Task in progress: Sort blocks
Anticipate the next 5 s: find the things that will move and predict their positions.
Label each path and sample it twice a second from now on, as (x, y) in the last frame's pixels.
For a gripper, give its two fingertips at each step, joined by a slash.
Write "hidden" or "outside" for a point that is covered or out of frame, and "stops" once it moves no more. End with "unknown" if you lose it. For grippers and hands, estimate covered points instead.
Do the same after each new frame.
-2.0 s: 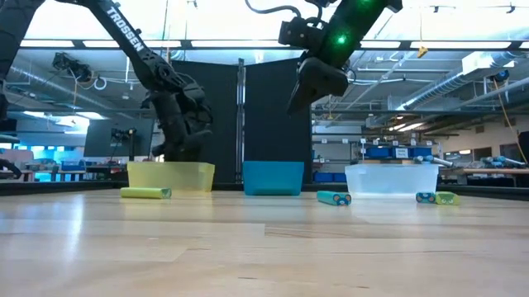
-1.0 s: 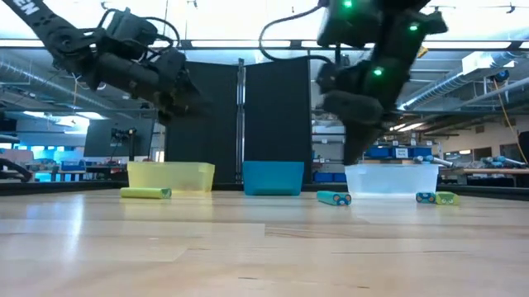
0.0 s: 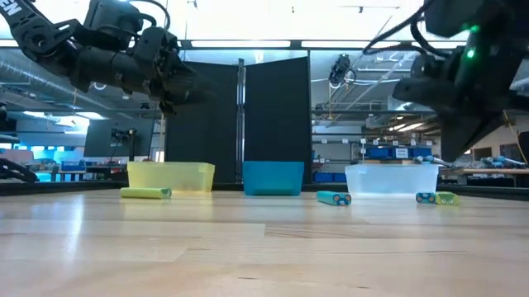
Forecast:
teal patterned block: (426, 198) (426, 198) (426, 198) (428, 195) (437, 197) (390, 165) (303, 116) (337, 121) (371, 141) (392, 153) hidden
lime green block: (446, 198) (458, 199) (465, 199) stops
robot's right gripper: (448, 161)/(449, 161) (441, 190)/(443, 190) (433, 177)/(441, 179) (415, 195)/(447, 198) (415, 200)/(436, 200) (379, 169)/(387, 168) (297, 117)/(301, 117) (329, 131)/(332, 130) (381, 150)/(387, 149) (387, 164)/(394, 163) (392, 180)/(399, 178)

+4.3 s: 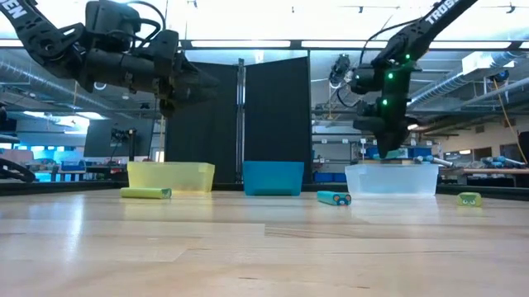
lime green block: (145, 193) (145, 193) (145, 193) (145, 193) (145, 193) (145, 193) (145, 193) (144, 193) (144, 193) (153, 187) (177, 171)
robot's left gripper: (216, 96)/(219, 84) (215, 98)/(218, 88) (215, 100)/(217, 90) (213, 109)/(215, 100) (214, 109)/(215, 99) (182, 126)/(180, 124) (166, 171)/(160, 170) (169, 176)/(157, 177) (161, 197)/(147, 199) (157, 201)/(148, 203) (197, 171)/(191, 172)
robot's right gripper: (383, 157)/(390, 156) (391, 175)/(398, 174) (392, 184)/(400, 183) (389, 180)/(397, 179) (358, 153)/(361, 153) (331, 151)/(331, 151) (329, 141)/(330, 142) (329, 140)/(330, 140) (329, 140)/(329, 140) (330, 140)/(330, 140) (334, 141)/(334, 141)

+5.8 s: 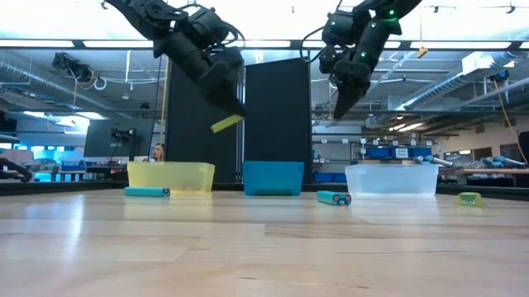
lime green block: (227, 122) (249, 140) (266, 155) hidden hidden hidden hidden hidden hidden hidden hidden
robot's left gripper: (244, 117)/(245, 116) (267, 120)/(268, 118) (278, 157)/(280, 158) (272, 167)/(273, 167) (271, 172)/(274, 173) (275, 155)/(277, 155) (273, 126)/(273, 126) (248, 107)/(248, 107) (235, 117)/(235, 116) stops
robot's right gripper: (336, 118)/(336, 118) (345, 137)/(345, 137) (346, 140)/(346, 140) (343, 138)/(343, 139) (344, 139)/(344, 139) (342, 138)/(342, 139) (328, 142)/(328, 142) (323, 141)/(324, 141) (342, 143)/(345, 146) (482, 119)/(478, 135) outside

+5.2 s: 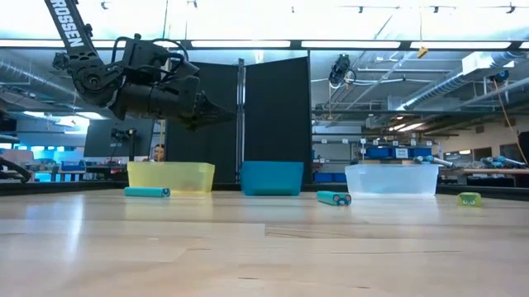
purple block: hidden hidden hidden hidden hidden hidden (311, 131) (309, 130) (306, 129) (305, 126) (304, 120)
robot's left gripper: (235, 117)/(235, 117) (235, 117)/(235, 117) (235, 118)/(235, 117) (235, 117)/(235, 117) (236, 113)/(236, 113) (253, 110)/(254, 99) (280, 119)/(284, 98) (299, 128)/(306, 108) (300, 127)/(303, 117) (298, 128)/(300, 124) (295, 121)/(296, 117)
robot's right gripper: outside outside outside outside (417, 160)/(416, 158) (330, 148)/(331, 145) (325, 145)/(325, 142) (323, 144)/(323, 140) (319, 141)/(319, 137) (319, 141)/(319, 137) (319, 132)/(320, 125)

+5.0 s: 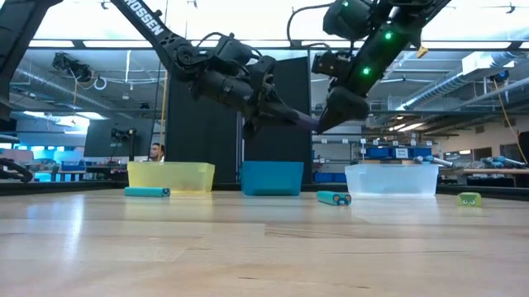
purple block: (304, 120) (257, 120) (203, 148) (193, 136) (168, 142) (169, 151) (180, 156) (172, 164) hidden hidden hidden
yellow plastic bin: (171, 177) (171, 177) (168, 177) (152, 177) (146, 177) (151, 177) (155, 177) stops
robot's left gripper: (295, 121)/(296, 117) (251, 121)/(253, 119) (194, 145)/(197, 145) (182, 143)/(184, 142) (142, 139)/(144, 139) (163, 154)/(165, 153) (170, 145)/(172, 145) (167, 163)/(169, 163) (177, 159)/(183, 159) (180, 149)/(186, 149) (189, 152)/(193, 152)
robot's right gripper: (319, 132)/(320, 125) (325, 113)/(328, 107) (331, 122)/(334, 116) (333, 124)/(336, 118) (334, 125)/(336, 119) (334, 125)/(336, 119) (335, 125)/(337, 120) (336, 126)/(337, 120) (336, 126)/(338, 120) (337, 127)/(339, 122) (333, 128)/(333, 125)

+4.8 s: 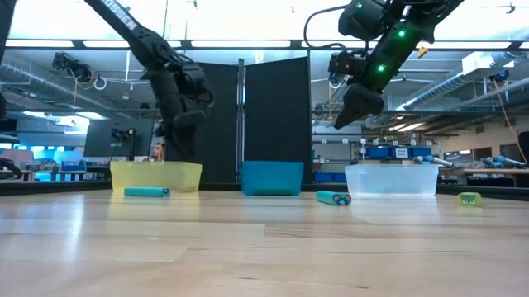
teal patterned block: (334, 198) (334, 198) (334, 198) (334, 198) (334, 198) (335, 198) (342, 195) (360, 173) (369, 143) hidden hidden
robot's left gripper: (186, 160)/(191, 159) (202, 131)/(204, 130) (224, 118)/(224, 116) (233, 112)/(233, 110) (229, 112)/(229, 109) stops
robot's right gripper: (337, 128)/(338, 123) (324, 122)/(324, 122) (314, 122)/(315, 122) (315, 122)/(316, 124) (321, 141)/(332, 148) (320, 187)/(343, 193) (325, 201)/(340, 203) (329, 170)/(337, 173) (360, 148)/(368, 148) (370, 177)/(378, 176) (369, 180)/(379, 180)

